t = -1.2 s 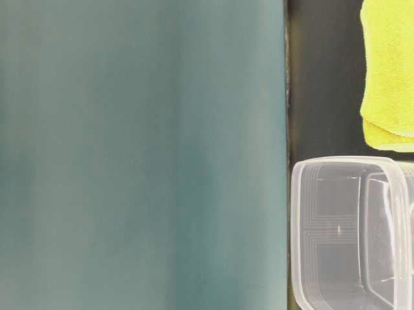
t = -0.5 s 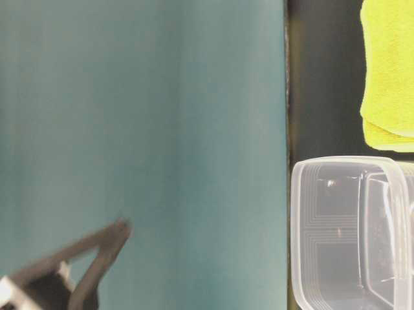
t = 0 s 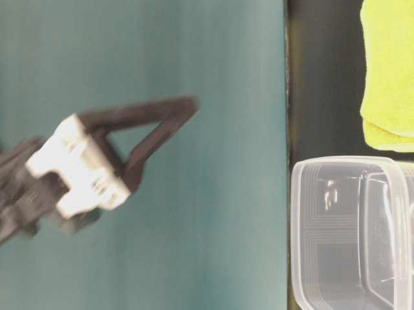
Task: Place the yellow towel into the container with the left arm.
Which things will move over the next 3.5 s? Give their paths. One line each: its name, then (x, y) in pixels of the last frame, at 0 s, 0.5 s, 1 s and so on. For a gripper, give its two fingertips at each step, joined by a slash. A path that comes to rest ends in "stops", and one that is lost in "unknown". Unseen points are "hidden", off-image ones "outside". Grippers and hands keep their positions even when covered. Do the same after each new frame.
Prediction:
yellow towel: (390, 75) (392, 78) (394, 81) (396, 85) (333, 157) (270, 229) (299, 242) (355, 237)
black robot gripper: (197, 105)/(193, 99) outside outside outside outside (241, 263)/(238, 254) (285, 261)/(281, 253) (269, 263)/(257, 244)

